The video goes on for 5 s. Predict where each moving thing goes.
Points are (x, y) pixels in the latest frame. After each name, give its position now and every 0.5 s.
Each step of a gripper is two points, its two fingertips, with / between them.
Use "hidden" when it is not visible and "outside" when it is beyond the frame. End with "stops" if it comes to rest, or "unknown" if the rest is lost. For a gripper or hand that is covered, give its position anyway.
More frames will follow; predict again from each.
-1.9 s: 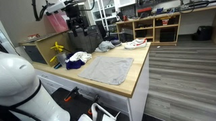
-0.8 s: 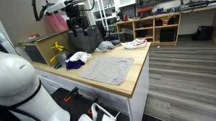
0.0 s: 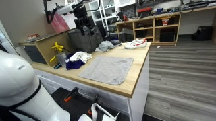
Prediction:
gripper: (93, 35)/(84, 35) (99, 42)/(92, 41) (104, 48)/(98, 47) (103, 47)/(96, 46) (104, 50)/(97, 49) (110, 60)/(104, 57) (115, 71)/(108, 68) (118, 79)/(110, 75) (124, 86)/(115, 81) (127, 86)/(118, 81) (126, 88)/(120, 84)

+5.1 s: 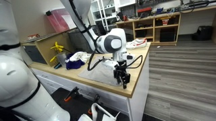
grey cloth: (108, 70) (109, 71) (108, 70) (107, 68) (106, 68) (105, 68) (104, 68) (102, 68) (102, 68) (101, 67) (100, 67)
gripper: (125, 88)/(120, 85) (125, 88)/(124, 87) (124, 78)/(123, 78) (120, 70)/(119, 70) (117, 67)/(115, 67) (111, 61)/(110, 61) (104, 59)/(103, 59) (97, 60)/(96, 60) (93, 60)/(92, 60) (89, 61)/(88, 62) (86, 68)/(85, 69)

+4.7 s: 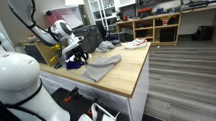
gripper: (87, 64)/(86, 65) (85, 71)/(84, 72) (82, 71)/(81, 72) (81, 72)/(80, 72) (82, 72)/(78, 74) (87, 68)/(78, 71) (91, 60)/(82, 60) (97, 53)/(89, 52) (103, 53)/(96, 51) (104, 54)/(97, 52) (106, 55)/(100, 53)

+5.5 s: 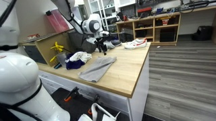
gripper: (105, 55)/(101, 52) (109, 57)/(105, 55) (108, 58)/(106, 57) (109, 57)/(107, 57) (110, 60)/(107, 59) (108, 59)/(108, 59) (106, 53)/(106, 53) (101, 54)/(101, 54) (101, 55)/(98, 55) (103, 51)/(97, 52) (97, 58)/(90, 58)

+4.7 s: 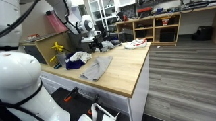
gripper: (101, 52)/(94, 52) (95, 61)/(87, 61) (92, 67)/(84, 67) (92, 71)/(85, 72) (89, 74)/(86, 74) (86, 72)/(86, 72) (83, 71)/(82, 71) (82, 73)/(80, 73) (81, 73)/(81, 73) (79, 72)/(79, 72) (76, 73)/(76, 73)

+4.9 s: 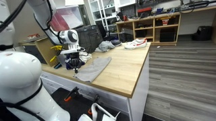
grey cloth: (93, 70) (93, 70) (93, 70) (93, 70) (93, 70) (93, 70) (93, 69) (94, 69) (97, 68) (101, 66) (102, 66)
gripper: (77, 73)/(77, 73) (79, 72)/(74, 73) (93, 60)/(84, 60) (100, 55)/(92, 55) (103, 55)/(97, 54) (103, 57)/(101, 57) (103, 59)/(103, 59) (103, 59)/(103, 59) (108, 58)/(108, 58) (114, 57)/(114, 57) (116, 57)/(115, 57)

